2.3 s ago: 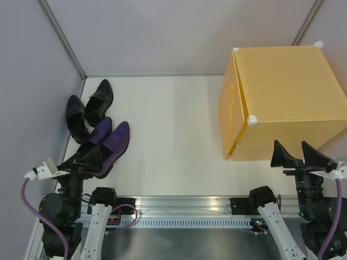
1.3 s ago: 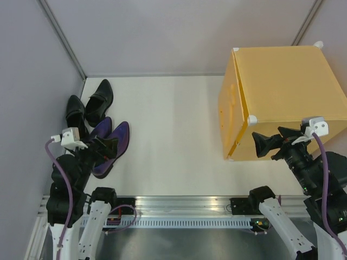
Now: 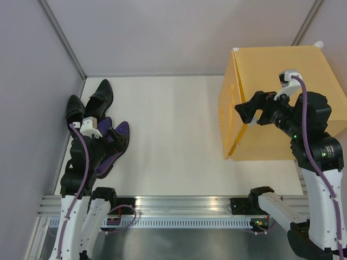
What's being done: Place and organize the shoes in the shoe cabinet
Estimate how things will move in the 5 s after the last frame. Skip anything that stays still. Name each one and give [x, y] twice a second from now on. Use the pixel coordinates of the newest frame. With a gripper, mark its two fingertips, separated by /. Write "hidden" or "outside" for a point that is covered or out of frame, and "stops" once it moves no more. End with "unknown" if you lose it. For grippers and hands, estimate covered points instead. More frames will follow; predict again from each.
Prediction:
yellow cabinet door: [231, 106] [231, 106] [226, 106] [207, 99] [192, 81] [193, 68] [197, 62] [196, 61] [195, 63] stops
robot's left gripper: [109, 140]/[126, 136] [109, 140]/[126, 136] [109, 140]/[126, 136] [109, 140]/[126, 136] [108, 141]/[126, 136] [108, 141]/[125, 136] [107, 141]/[125, 136] [108, 142]/[125, 137] [107, 149]/[123, 140] [97, 152]/[112, 139] [90, 146]/[105, 132]
robot's right gripper: [236, 105]/[255, 103] [220, 93]/[241, 91] [215, 94]/[236, 91] [186, 97]/[205, 91] [169, 89]/[186, 81] [172, 97]/[188, 90] [170, 92]/[187, 87] [170, 92]/[187, 87] [174, 97]/[191, 91] [185, 116]/[202, 110] [187, 118]/[203, 112]

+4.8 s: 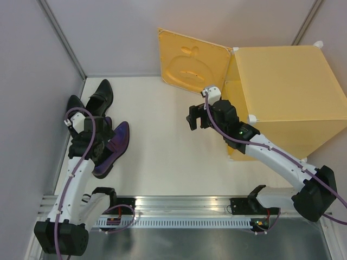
yellow cabinet door: [194, 64] [194, 64] [194, 65] [193, 65] [193, 66] [193, 66] [193, 66] [192, 67] [192, 68] [191, 70] [190, 72]
purple loafer: [94, 143] [94, 143] [94, 143] [98, 130] [114, 119] [158, 120] [176, 125] [184, 128] [184, 128] [184, 128] [185, 122]
robot's left gripper: [93, 147]/[108, 133] [86, 148]/[99, 133] [92, 145]/[99, 136] [96, 133]/[96, 133] [113, 109]/[113, 109] [173, 120]/[173, 120] [185, 124]/[190, 124] [173, 115]/[188, 110] [120, 118]/[135, 109] [104, 140]/[121, 132] [103, 139]/[120, 131]
robot's right gripper: [187, 118]/[204, 111] [189, 124]/[205, 117] [190, 126]/[206, 119] [191, 126]/[208, 118] [197, 125]/[214, 117] [205, 126]/[222, 118] [205, 128]/[222, 121] [196, 126]/[212, 120] [167, 130]/[183, 123] [147, 129]/[160, 124] [154, 128]/[160, 126]

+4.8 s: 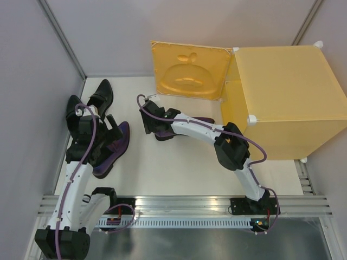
yellow cabinet door: [191, 70] [190, 74] [190, 76] [196, 65] [197, 61] [195, 63] [193, 66] [192, 69] [191, 72] [191, 76] [191, 80]
purple loafer: [184, 128] [186, 116] [191, 102] [193, 99] [201, 104] [216, 108] [224, 108] [224, 108] [224, 108] [229, 108] [235, 109]
robot's right gripper: [149, 129]/[160, 126] [157, 126]/[157, 126] [165, 114]/[165, 114] [165, 105]/[165, 105] [171, 116]/[171, 116] [189, 109]/[189, 109] [195, 104]/[202, 103] [191, 101]/[201, 100] [199, 103]/[204, 102] [207, 101]/[207, 101] [214, 102]/[214, 102]

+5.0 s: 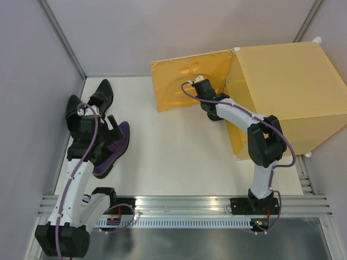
yellow cabinet door: [191, 80] [193, 86] [195, 89] [191, 78] [191, 71] [192, 67] stops
purple loafer: [235, 109] [241, 110] [241, 110] [241, 110] [241, 110] [241, 110] [241, 110] [243, 111] [247, 112] [248, 110] [250, 107]
robot's right gripper: [215, 103]/[215, 103] [226, 103]/[226, 103] [204, 101]/[211, 97] [189, 96]/[200, 92] [182, 80]/[195, 77] [193, 100]/[206, 97] [205, 110]/[217, 107] [214, 106]/[227, 104] [211, 109]/[224, 108] [213, 121]/[226, 119] [214, 118]/[226, 117]

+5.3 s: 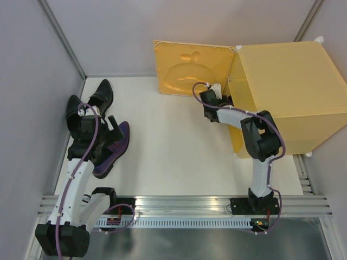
yellow cabinet door: [194, 69] [194, 70] [194, 72] [194, 74] [195, 74] [195, 75] [195, 75] [197, 69] [201, 59] stops
purple loafer: [111, 150] [111, 150] [111, 150] [111, 150] [111, 150] [111, 150] [111, 150] [111, 150] [111, 150] [115, 148] [151, 133]
robot's left gripper: [104, 140]/[121, 133] [104, 140]/[121, 133] [104, 140]/[121, 133] [104, 140]/[121, 133] [104, 140]/[121, 133] [104, 140]/[121, 133] [104, 141]/[121, 133] [103, 142]/[121, 134] [104, 150]/[119, 139] [113, 143]/[113, 143] [156, 125]/[156, 125]
robot's right gripper: [213, 112]/[225, 111] [216, 106]/[228, 106] [209, 105]/[221, 104] [212, 101]/[224, 100] [217, 101]/[229, 101] [218, 103]/[230, 102] [202, 96]/[215, 94] [186, 71]/[199, 70] [192, 89]/[205, 88] [196, 110]/[209, 108] [202, 111]/[215, 109]

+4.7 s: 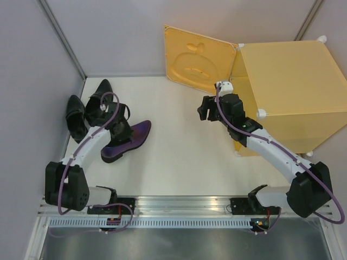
purple loafer: [126, 141] [173, 125] [191, 122] [192, 121] [192, 121] [192, 122] [203, 125] [217, 125] [231, 120] [242, 118] [246, 117]
robot's left gripper: [130, 135]/[130, 135] [177, 119]/[177, 119] [190, 116]/[204, 112] [157, 96]/[173, 90] [134, 104]/[151, 101] [127, 108]/[145, 105] [122, 106]/[140, 103] [118, 105]/[137, 102] stops
robot's right gripper: [198, 110]/[211, 107] [205, 113]/[218, 111] [208, 116]/[222, 115] [193, 120]/[206, 117] [166, 122]/[176, 120] [163, 126]/[169, 124] [174, 126]/[174, 126] [193, 121]/[193, 121] [208, 115]/[208, 115] [218, 114]/[218, 114] [223, 111]/[226, 111]

